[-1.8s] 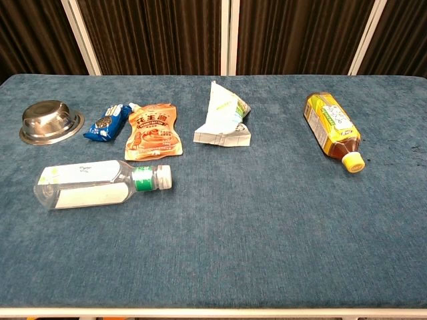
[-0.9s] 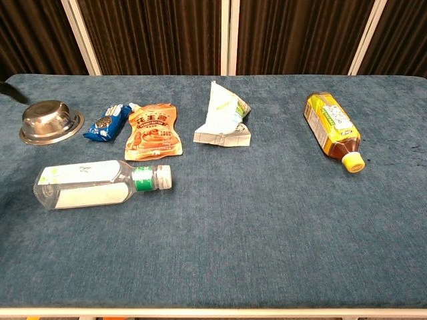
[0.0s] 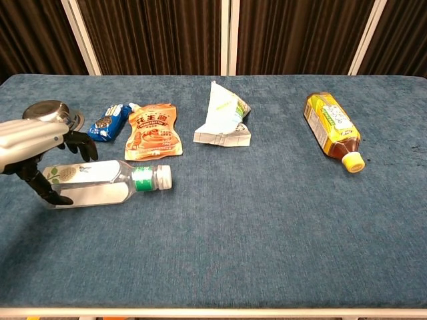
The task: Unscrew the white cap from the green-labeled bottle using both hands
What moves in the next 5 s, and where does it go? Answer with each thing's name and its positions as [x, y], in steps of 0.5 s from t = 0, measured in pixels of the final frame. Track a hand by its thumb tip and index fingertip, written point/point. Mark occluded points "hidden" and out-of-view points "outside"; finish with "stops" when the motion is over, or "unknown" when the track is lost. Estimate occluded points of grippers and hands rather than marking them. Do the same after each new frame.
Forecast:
clear bottle with green label: [96, 183] [105, 176] [143, 127] [195, 117] [205, 109] [209, 105] [211, 108] stops
white bottle cap: [165, 177] [174, 163] [211, 71] [271, 61] [285, 52] [292, 47] [294, 51] stops
left hand: [73, 202]/[96, 159] [89, 193]/[97, 155] [117, 159]/[129, 116] [161, 153]/[175, 111] [172, 146]/[181, 101] [174, 144]/[185, 99] [176, 147]/[188, 104] [177, 150]/[189, 107] [177, 146]/[189, 104] stops
right hand: outside outside outside [370, 94]/[320, 22] [336, 103]/[290, 37] [334, 95]/[289, 27] [331, 106]/[282, 33] [327, 104]/[275, 32] [328, 102]/[280, 27] [328, 106]/[282, 32] [327, 104]/[277, 31]

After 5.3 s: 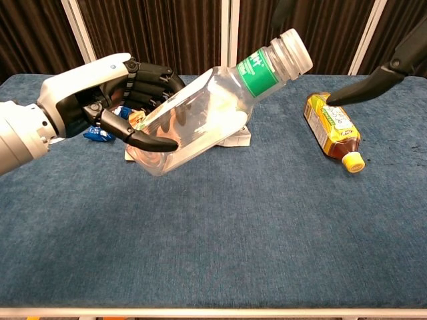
clear bottle with green label: [211, 109] [210, 105] [207, 106] [205, 104] [208, 99] [211, 99] [209, 98] [207, 100] [186, 116] [138, 159] [135, 173]
white bottle cap: [296, 53] [294, 48] [292, 51] [291, 47] [295, 36] [298, 34] [296, 33] [303, 29] [329, 16] [344, 86] [327, 143]
left hand: [178, 145]/[189, 105] [176, 142]/[187, 102] [174, 141]/[184, 101] [172, 139]/[183, 100] [176, 137]/[186, 98] [178, 138]/[189, 99] [177, 138]/[187, 99] [175, 139]/[185, 99] [154, 148]/[165, 107] [111, 176]/[127, 139] [96, 174]/[118, 134]
right hand: [326, 101]/[276, 27] [329, 105]/[276, 29] [328, 109]/[273, 34] [325, 106]/[270, 32] [321, 93]/[270, 21] [309, 66]/[273, 12] [302, 51]/[272, 19] [307, 47]/[282, 17] [331, 31]/[315, 9] [348, 100]/[331, 76] [334, 154]/[314, 134]

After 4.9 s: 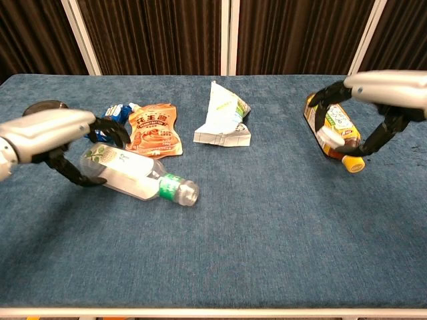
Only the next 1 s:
white bottle cap: [331, 138] [299, 177] [294, 182]
left hand: [107, 181]/[129, 143] [27, 128]/[44, 75] outside
right hand: [336, 149]/[318, 131] [318, 187]/[290, 159] [419, 121]/[394, 49]

